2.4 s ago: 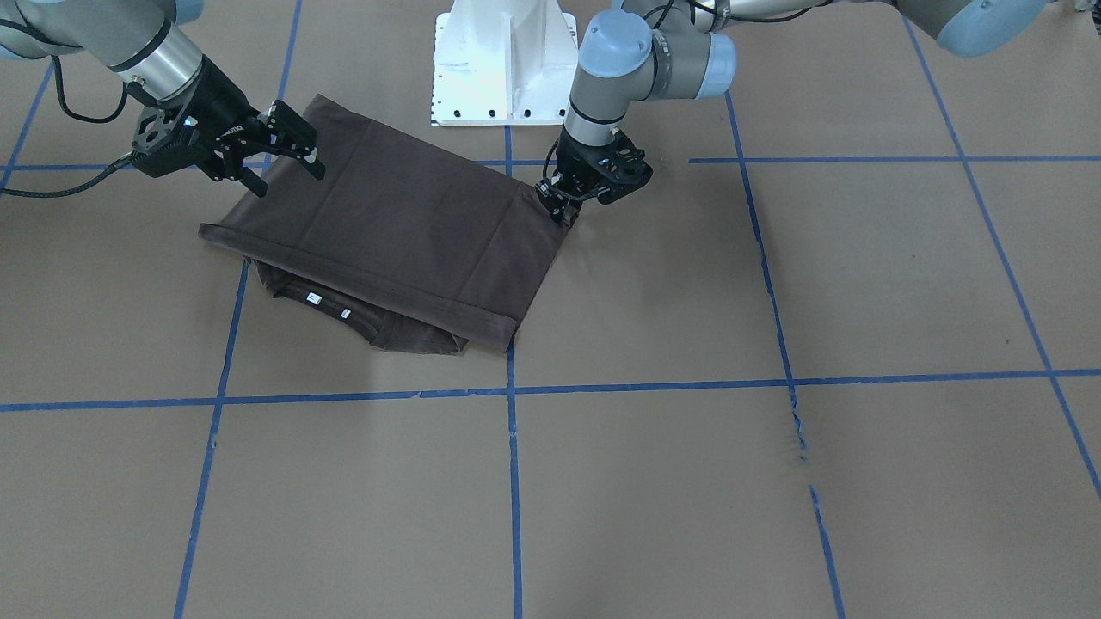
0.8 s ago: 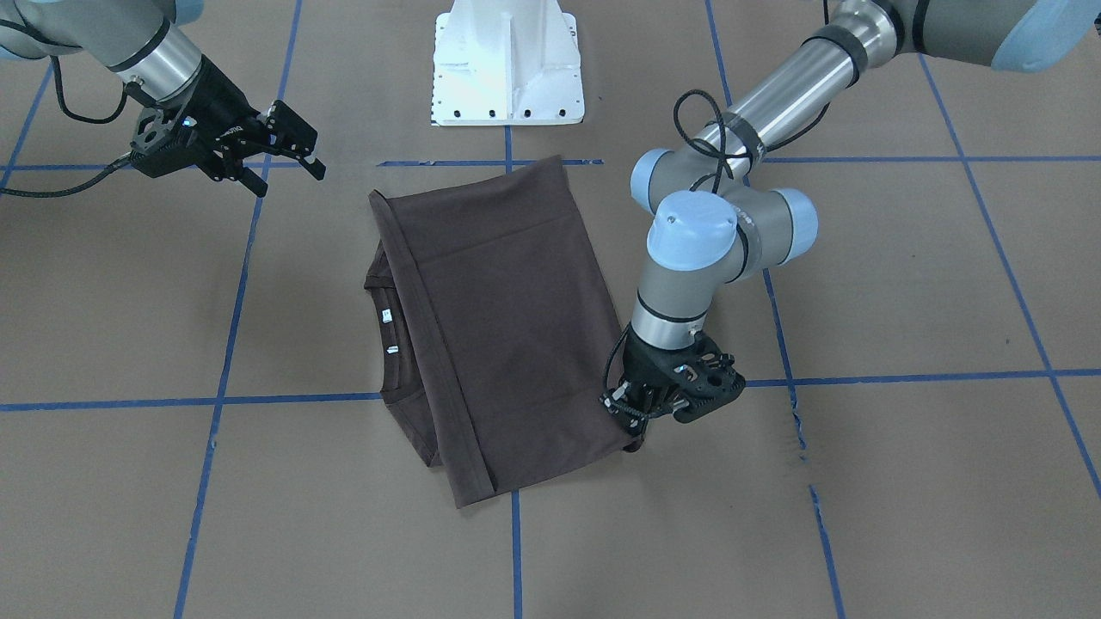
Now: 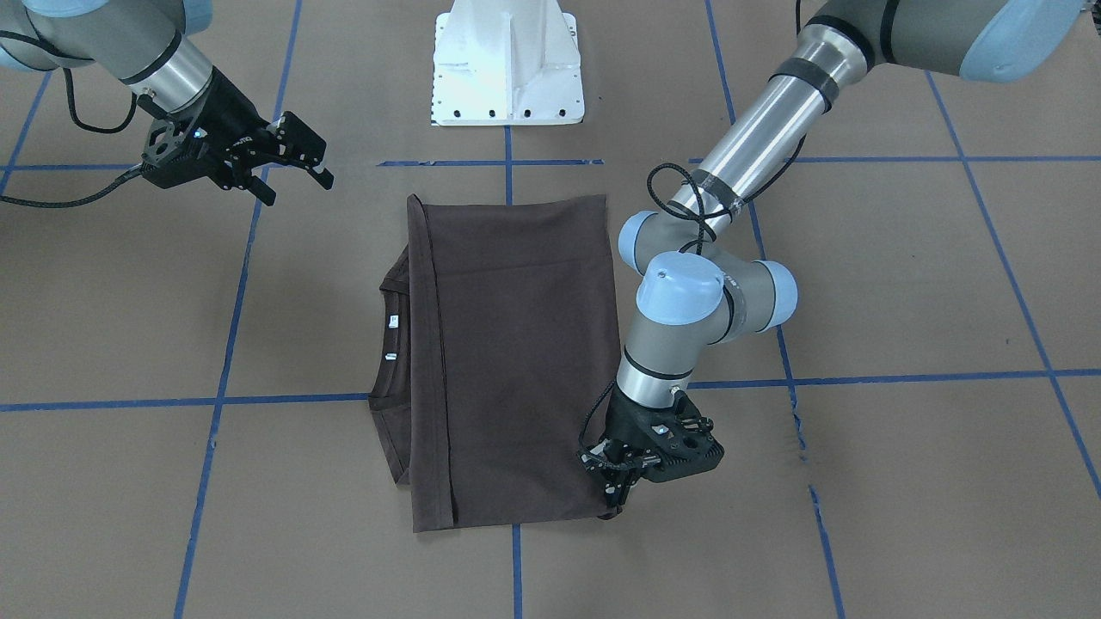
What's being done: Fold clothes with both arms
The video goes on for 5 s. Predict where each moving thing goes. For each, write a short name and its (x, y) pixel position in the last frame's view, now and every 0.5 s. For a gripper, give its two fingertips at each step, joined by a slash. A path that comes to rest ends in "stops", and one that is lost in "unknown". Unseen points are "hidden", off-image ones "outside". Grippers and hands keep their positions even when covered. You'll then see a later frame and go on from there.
robot's left gripper: (612, 502)/(610, 502) (641, 507)/(601, 514) (676, 434)/(611, 443) (689, 384)/(622, 390) (689, 380)/(622, 386) (690, 381)/(624, 387) (691, 381)/(625, 387) (690, 381)/(624, 386) (686, 380)/(620, 385) (684, 378)/(618, 383) (680, 370)/(614, 373)
robot's right gripper: (330, 186)/(277, 202) (335, 199)/(280, 210) (393, 211)/(332, 215) (439, 206)/(381, 209) (439, 212)/(383, 215) (431, 213)/(375, 215) (421, 218)/(365, 219) (409, 228)/(352, 229) (385, 237)/(327, 237) (369, 251)/(309, 252) (395, 267)/(331, 270)

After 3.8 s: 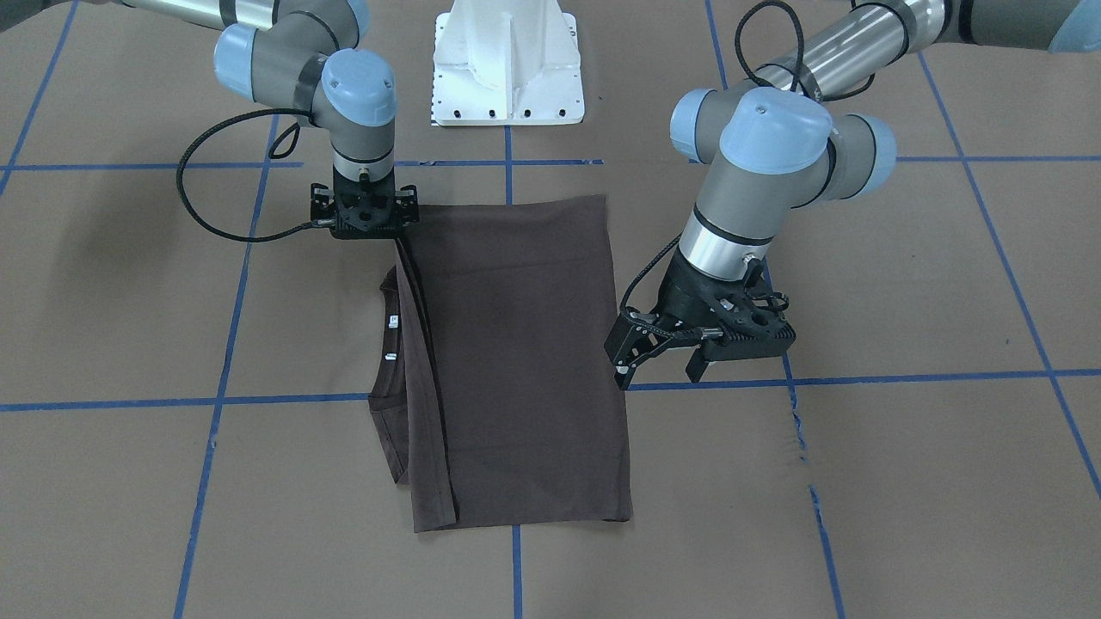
robot's left gripper: (688, 380)/(622, 386) (685, 379)/(619, 384) (681, 373)/(616, 377) (688, 370)/(622, 371) (716, 373)/(651, 375) (724, 373)/(660, 376) (724, 372)/(659, 375) (716, 363)/(650, 363) (702, 348)/(634, 344) (689, 296)/(631, 298) (624, 216)/(582, 233)
robot's right gripper: (394, 233)/(337, 233) (369, 247)/(310, 248) (383, 259)/(320, 262) (426, 294)/(362, 298) (430, 348)/(366, 353) (425, 365)/(362, 370) (422, 369)/(359, 373) (369, 397)/(301, 402) (290, 435)/(212, 443) (338, 388)/(265, 399) (396, 279)/(331, 285)

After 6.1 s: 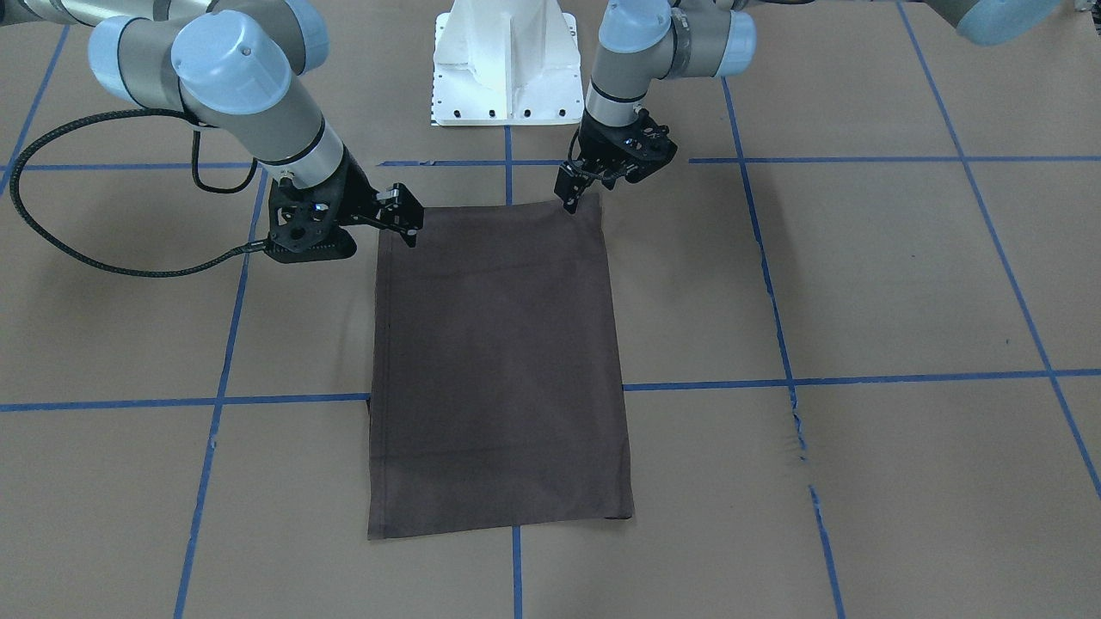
robot's left gripper: (605, 190)/(569, 212) (600, 197)/(567, 216) (599, 201)/(569, 219) (589, 206)/(569, 218) (578, 211)/(577, 211) stops
robot's right gripper: (411, 242)/(347, 248) (408, 243)/(345, 249) (408, 243)/(345, 248) (408, 243)/(345, 248) (408, 242)/(345, 248) (434, 233)/(377, 222) (447, 223)/(400, 202) (429, 229)/(384, 206) (421, 240)/(376, 217) stops

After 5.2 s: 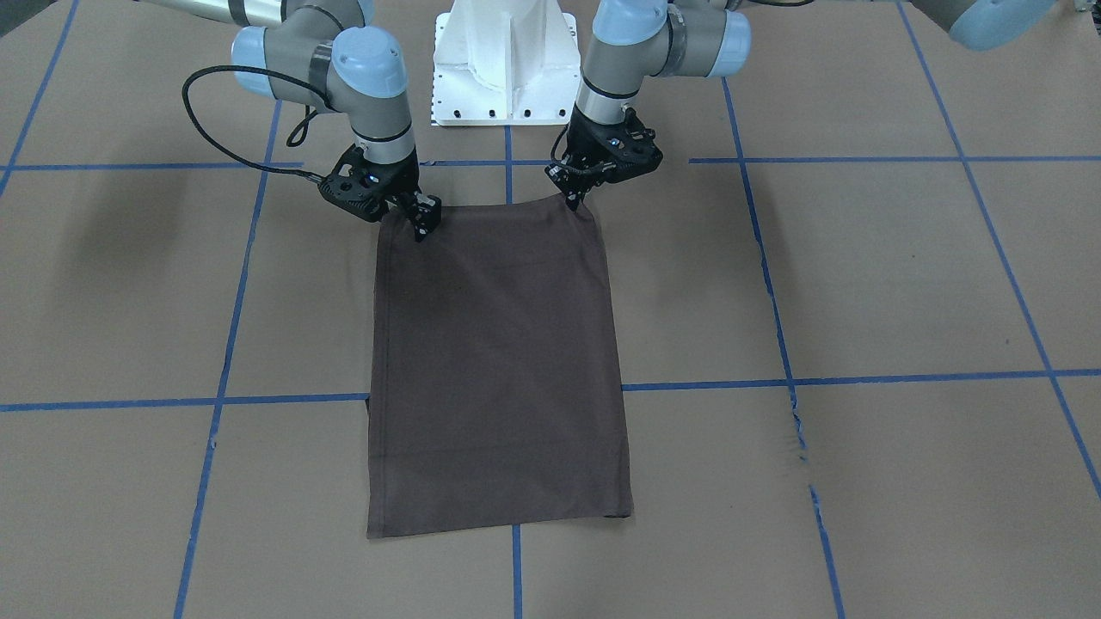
dark brown T-shirt: (499, 370) (499, 370) (499, 370) (500, 355) (502, 321) (505, 288) (505, 296) (499, 331) (492, 354) stops
robot's left gripper: (572, 209)/(571, 209) (573, 209)/(571, 209) (573, 209)/(571, 209) (573, 207)/(572, 208) (573, 169)/(572, 169) (575, 113)/(573, 113) (571, 148)/(570, 148) (606, 314)/(604, 315) (679, 417)/(637, 429) (704, 419)/(645, 433) (772, 386)/(712, 392)
robot's right gripper: (420, 238)/(385, 221) (423, 236)/(396, 223) (417, 233)/(414, 232) (424, 230)/(422, 230) (428, 184)/(426, 184) (430, 153)/(428, 152) (423, 210)/(422, 210) (424, 355)/(422, 354) (399, 441)/(375, 432) (392, 462)/(332, 439) (436, 407)/(368, 396)

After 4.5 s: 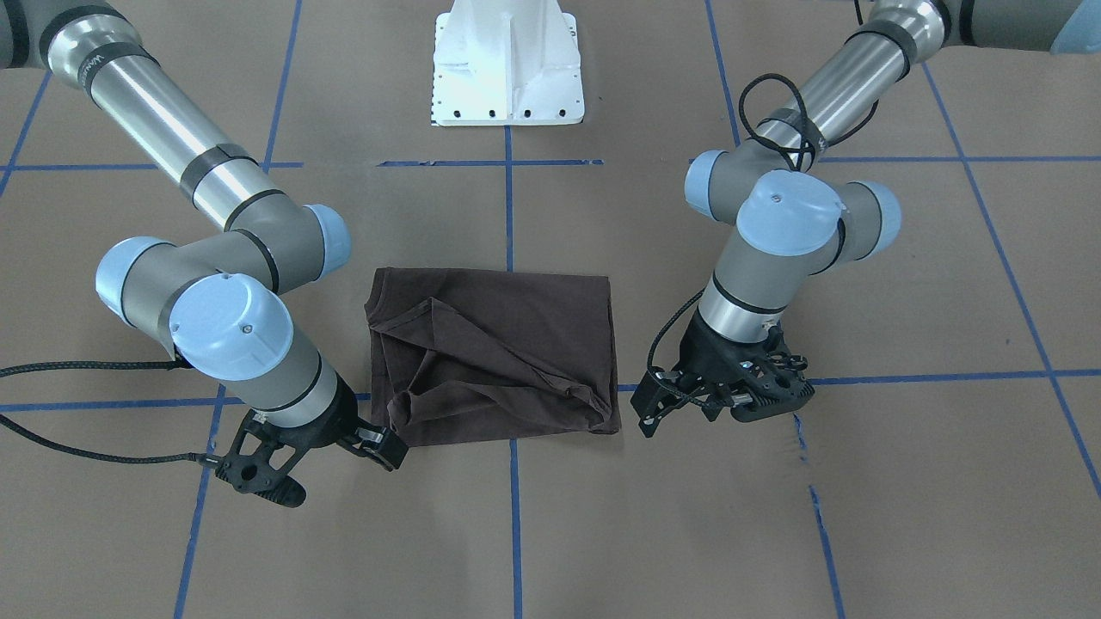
dark brown T-shirt: (492, 354) (492, 354) (492, 354) (492, 354) (492, 354) (492, 354) (486, 366) (477, 386) (468, 405) (462, 409) (459, 409)
robot's left gripper: (706, 418)/(648, 431) (776, 384)/(716, 390) (803, 374)/(740, 381) (810, 373)/(748, 381) (811, 373)/(748, 381) (808, 373)/(745, 381) (805, 373)/(742, 380) (802, 375)/(738, 382) (798, 376)/(733, 382) (811, 380)/(745, 384) (1013, 385)/(935, 377)
robot's right gripper: (392, 461)/(332, 438) (440, 401)/(372, 392) (462, 318)/(401, 325) (457, 297)/(415, 305) (446, 300)/(427, 304) (432, 305)/(432, 305) (408, 345)/(408, 345) (396, 446)/(395, 446) (370, 486)/(359, 487) (310, 489)/(233, 501) (18, 389)/outside

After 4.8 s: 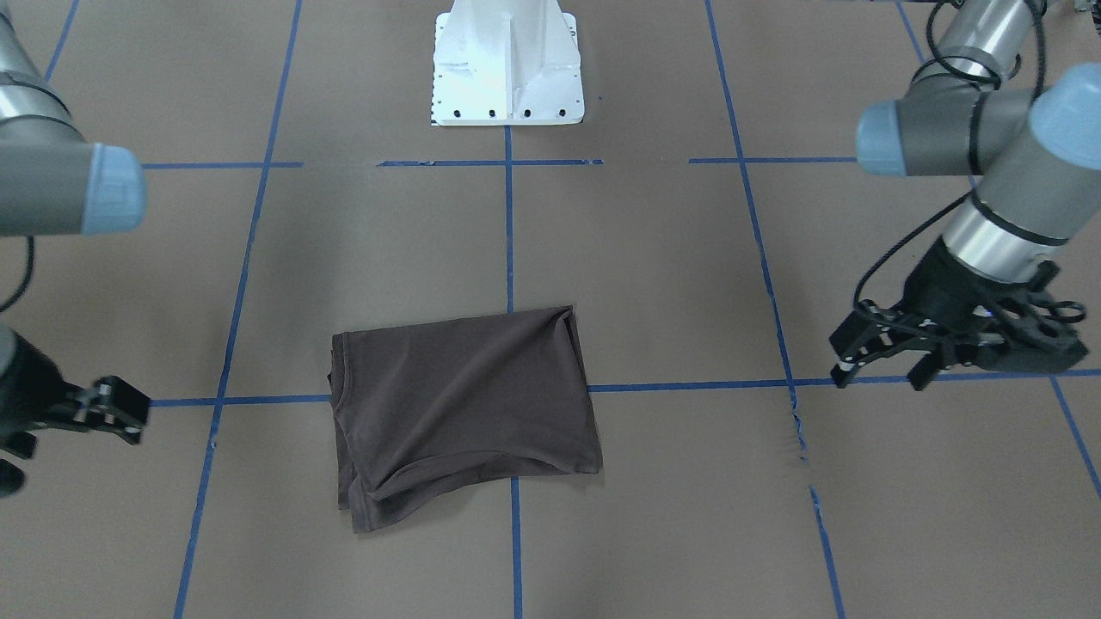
robot's left gripper: (907, 386)/(836, 383) outside outside outside outside outside outside outside outside stops
robot's right gripper: (142, 439)/(45, 452) outside outside outside outside outside outside outside stops

